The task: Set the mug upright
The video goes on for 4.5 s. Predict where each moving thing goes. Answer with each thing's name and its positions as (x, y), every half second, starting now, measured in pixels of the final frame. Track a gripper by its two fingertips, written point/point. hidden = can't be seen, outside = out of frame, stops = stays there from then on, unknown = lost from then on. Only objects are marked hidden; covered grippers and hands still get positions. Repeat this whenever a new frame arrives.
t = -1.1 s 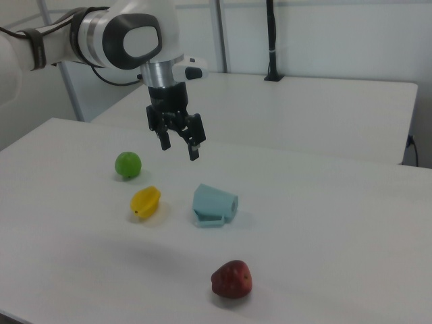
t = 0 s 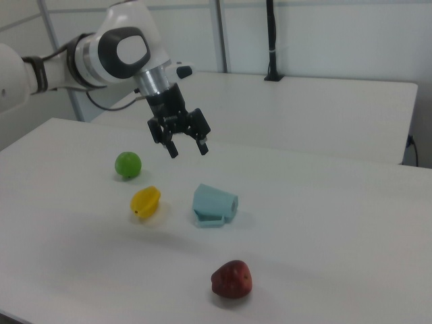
light blue mug: (215, 205) (215, 205) (215, 205) (217, 206) (219, 204) (210, 196) (189, 185) (185, 186) (181, 188) (178, 188)
black robot gripper: (175, 157)/(205, 153) (181, 172)/(206, 165) (189, 185)/(208, 176) (201, 191)/(209, 187) (206, 188)/(211, 186) (202, 180)/(206, 179) (190, 169)/(196, 171) (186, 164)/(199, 169) (181, 160)/(202, 168) (178, 157)/(205, 167)

